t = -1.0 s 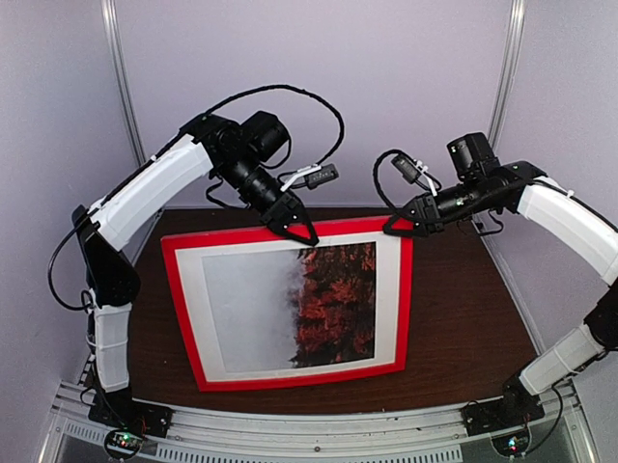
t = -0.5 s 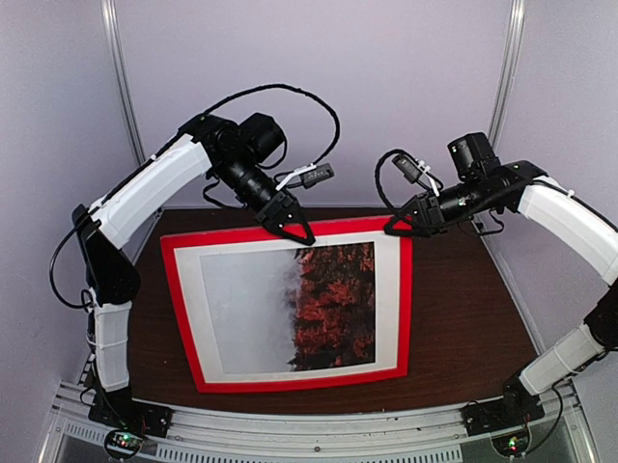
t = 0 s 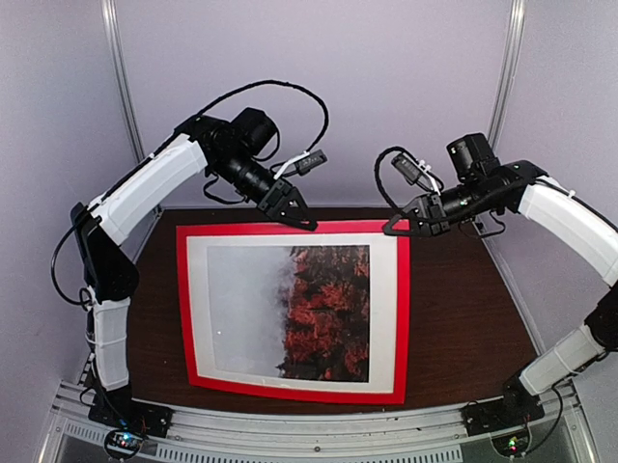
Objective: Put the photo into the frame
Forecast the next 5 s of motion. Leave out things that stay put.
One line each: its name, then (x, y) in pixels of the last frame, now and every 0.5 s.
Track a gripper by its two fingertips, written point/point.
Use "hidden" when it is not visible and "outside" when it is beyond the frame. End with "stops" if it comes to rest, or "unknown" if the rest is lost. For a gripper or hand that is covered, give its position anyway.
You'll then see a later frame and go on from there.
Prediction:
red picture frame with forest photo: (292, 311) (304, 306) (328, 291) (332, 298) (335, 302) (341, 313) (342, 319) (342, 319) (347, 318) (343, 309) (340, 304)
robot's left gripper: (311, 225)/(315, 229) (280, 202)/(297, 206) (231, 192)/(258, 195) (221, 251)/(252, 247) (241, 306)/(272, 295) (247, 317)/(276, 301) (239, 323)/(269, 308) (239, 331)/(269, 317) (251, 329)/(281, 313) (265, 298)/(293, 284) (268, 278)/(296, 268)
robot's right gripper: (386, 231)/(386, 230) (394, 230)/(395, 231) (419, 238)/(422, 243) (426, 256)/(428, 262) (427, 263)/(429, 269) (428, 285)/(434, 295) (428, 295)/(441, 310) (435, 288)/(458, 304) (411, 288)/(434, 300) (402, 313)/(426, 323) (389, 331)/(417, 339)

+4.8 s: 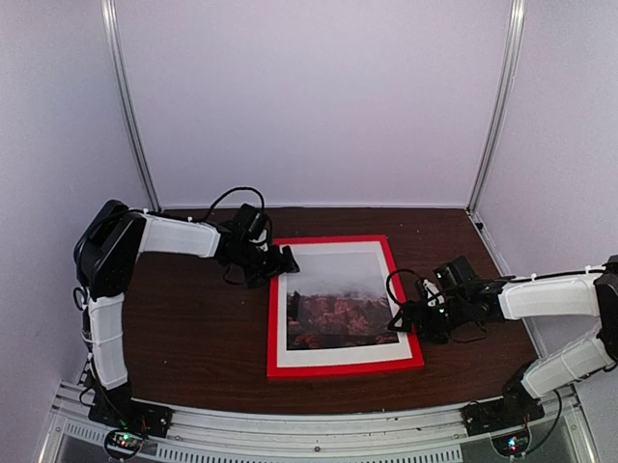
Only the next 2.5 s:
robot's left gripper: (272, 282)/(299, 270) (240, 254)/(273, 249) (177, 218)/(216, 222) (144, 234)/(184, 239) (141, 247)/(180, 254) (141, 246)/(180, 253)
robot's right gripper: (388, 328)/(413, 337) (402, 298)/(434, 302) (429, 257)/(465, 255) (446, 240)/(485, 235) (455, 238)/(494, 234) (455, 236)/(493, 233)

